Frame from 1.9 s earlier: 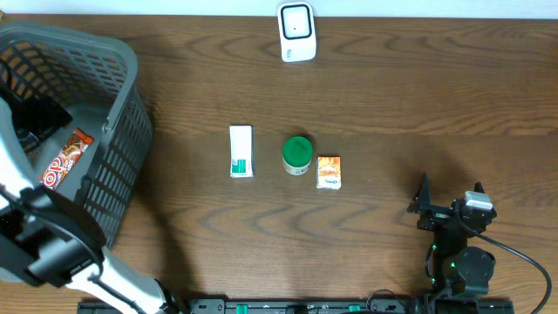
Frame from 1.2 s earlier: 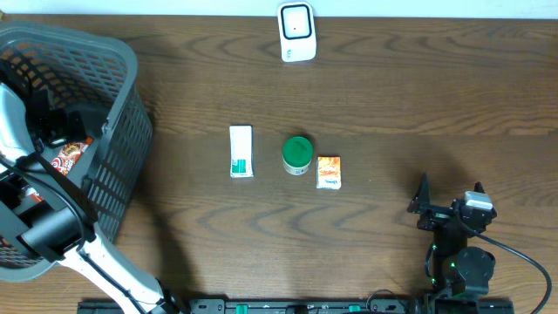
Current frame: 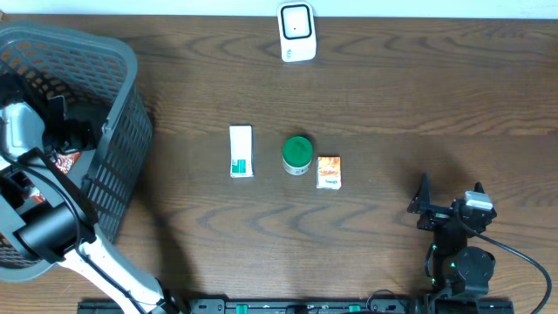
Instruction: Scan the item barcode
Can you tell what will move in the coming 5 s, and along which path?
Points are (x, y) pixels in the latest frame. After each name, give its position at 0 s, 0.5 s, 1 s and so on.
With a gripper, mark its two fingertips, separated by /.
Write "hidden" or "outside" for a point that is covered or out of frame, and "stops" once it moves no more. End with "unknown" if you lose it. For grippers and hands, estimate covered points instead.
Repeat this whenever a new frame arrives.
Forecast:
red TOP candy bar: (61, 167) (60, 167) (77, 166) (48, 120) (79, 130) (105, 138) (105, 138) (104, 141) (92, 155) (141, 132) (222, 114)
robot's left gripper: (50, 154)/(91, 145) (52, 158)/(91, 145) (71, 160)/(84, 154) (21, 104)/(32, 98) outside (10, 113)/(46, 80) (79, 139)/(107, 111) (95, 154)/(122, 129) (100, 161)/(102, 160) (22, 104)/(24, 102) (225, 127)/(228, 128)

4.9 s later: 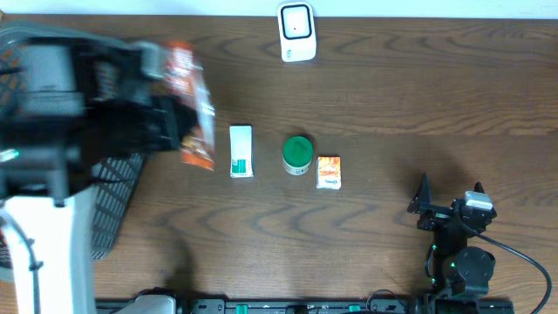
red TOP candy bar: (193, 106) (301, 161) (352, 216) (353, 222) (353, 227) stops
robot's left gripper: (193, 118)/(195, 118) (318, 157)/(322, 158) (356, 171)/(357, 171) (337, 164)/(358, 172) (251, 26)/(300, 52) (64, 30)/(135, 43) (41, 120)/(115, 120) (16, 120)/(101, 117) (75, 140)/(134, 134) (107, 148)/(156, 145) (128, 158)/(173, 157)
robot's right gripper: (424, 174)/(473, 182) (424, 174)/(473, 182) (424, 174)/(473, 182) (424, 174)/(473, 182) (424, 174)/(473, 182) (400, 177)/(446, 175) (395, 160)/(441, 148) (394, 183)/(438, 180) (375, 202)/(408, 197) (369, 219)/(396, 236) (380, 219)/(409, 244)

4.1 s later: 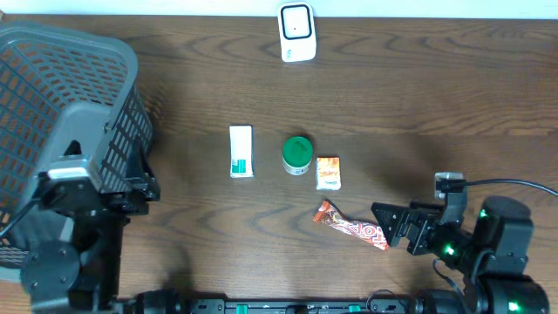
red TOP candy bar: (353, 227) (353, 227) (353, 227) (353, 227) (349, 225) (345, 223) stops
robot's left gripper: (81, 141)/(138, 137) (110, 151)/(159, 147) (128, 158)/(173, 157) (129, 160)/(174, 158) (131, 164)/(176, 162) stops
robot's right gripper: (374, 205)/(407, 204) (370, 220)/(398, 239) (380, 219)/(409, 245) (368, 227)/(392, 248) (372, 224)/(386, 234) (372, 227)/(381, 233) (376, 215)/(376, 215) (360, 219)/(377, 236) (346, 215)/(373, 233) (312, 226)/(349, 220) (304, 216)/(342, 199)

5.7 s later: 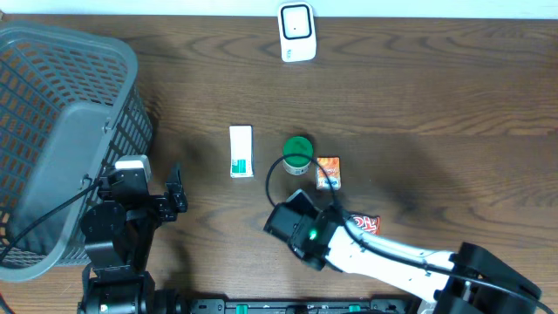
red TOP candy bar: (342, 220) (343, 221) (344, 215) (342, 218) (304, 219) (260, 195) (240, 199) (234, 210) (239, 219) (233, 224) (225, 225)
robot's right gripper: (309, 241)/(337, 215) (307, 238)/(330, 213) (313, 226)/(333, 205) (318, 220)/(323, 215) (283, 222)/(283, 222) (241, 189)/(241, 189) (224, 192)/(224, 192) (229, 206)/(229, 206) (238, 219)/(238, 219) (247, 234)/(234, 213) (239, 218)/(231, 193)

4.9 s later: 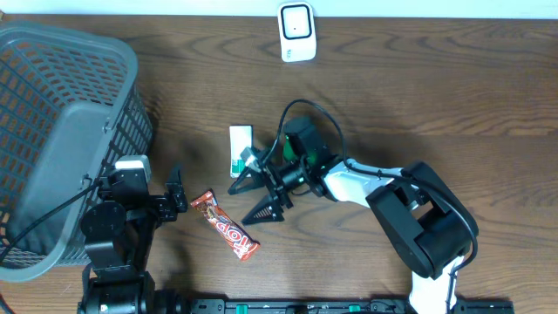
red TOP candy bar: (225, 225) (225, 225) (225, 225) (223, 225) (228, 225) (297, 199) (367, 173) (390, 173) (370, 185) (365, 188) (365, 188)
robot's right gripper: (243, 222)/(231, 195) (236, 230)/(257, 218) (230, 252)/(256, 241) (237, 248)/(255, 244) (246, 247)/(246, 247) (313, 219)/(313, 219) (387, 205)/(387, 205) (404, 206)/(404, 206) (350, 220)/(366, 215) (322, 216)/(322, 216) (347, 197)/(347, 197)

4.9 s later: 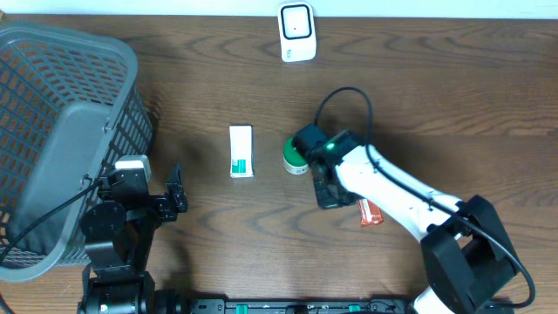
red TOP candy bar: (365, 188) (366, 189) (367, 190) (367, 191) (367, 191) (367, 191) (364, 191) (360, 192) (356, 193) (352, 193) (342, 166)
robot's right gripper: (343, 200)/(343, 200) (361, 201)/(361, 201) (360, 217)/(360, 217) (358, 209)/(358, 209) (350, 181)/(384, 181) (345, 174)/(377, 168) (346, 186)/(376, 178) (346, 191)/(372, 184) (349, 187)/(354, 185) (349, 193)/(349, 193) (338, 154)/(338, 154)

